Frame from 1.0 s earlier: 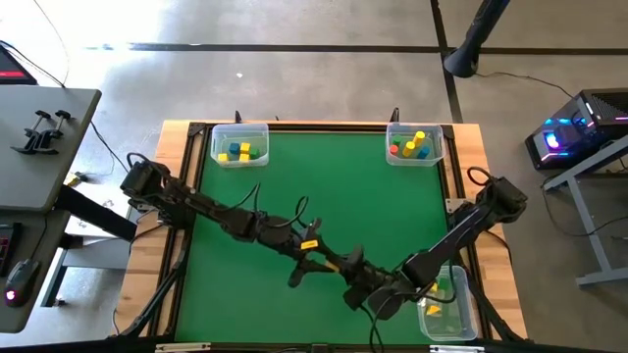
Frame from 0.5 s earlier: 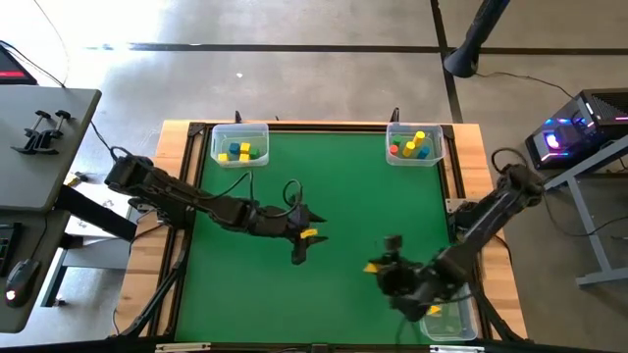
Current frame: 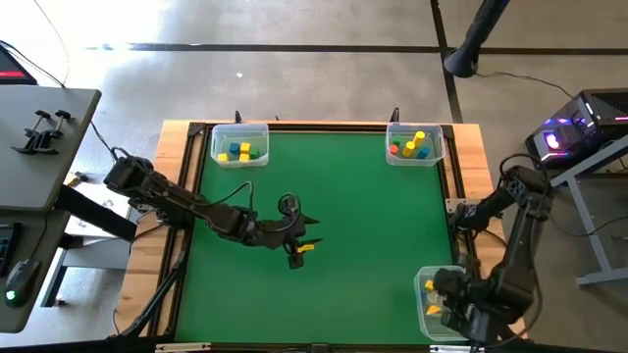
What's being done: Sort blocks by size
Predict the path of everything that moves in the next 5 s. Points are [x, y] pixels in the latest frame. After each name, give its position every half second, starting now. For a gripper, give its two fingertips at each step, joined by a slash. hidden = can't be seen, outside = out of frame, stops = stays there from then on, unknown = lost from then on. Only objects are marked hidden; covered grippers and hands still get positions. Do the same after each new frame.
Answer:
robot's left gripper: [320, 222]/[322, 238] [319, 223]/[321, 238] [321, 227]/[322, 243] [322, 226]/[323, 242] [288, 193]/[289, 204] [257, 196]/[255, 207] [248, 196]/[246, 207] [248, 196]/[247, 207] [248, 196]/[247, 207] [248, 194]/[248, 205] [249, 203]/[249, 204]
robot's right gripper: [442, 293]/[444, 287] [449, 298]/[453, 290] [417, 277]/[419, 271] [361, 268]/[361, 268] [375, 212]/[375, 212] [386, 226]/[386, 226] [394, 227]/[394, 227] [397, 215]/[397, 215] [396, 208]/[396, 208] [396, 213]/[396, 213] [396, 214]/[396, 214]

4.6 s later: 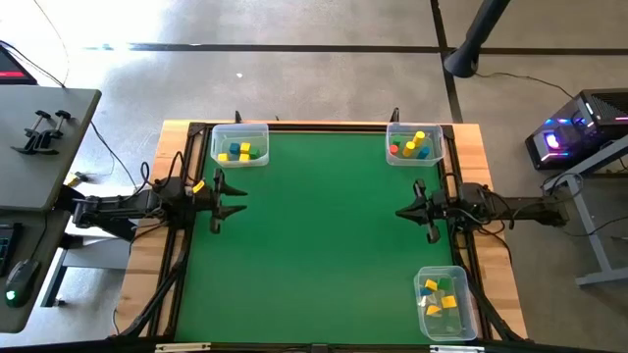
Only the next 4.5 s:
robot's left gripper: [248, 195]/[248, 206] [249, 203]/[249, 204] [249, 201]/[249, 201] [249, 201]/[249, 201] [249, 201]/[249, 201] [249, 201]/[249, 201] [249, 201]/[249, 201] [251, 213]/[251, 213] stops

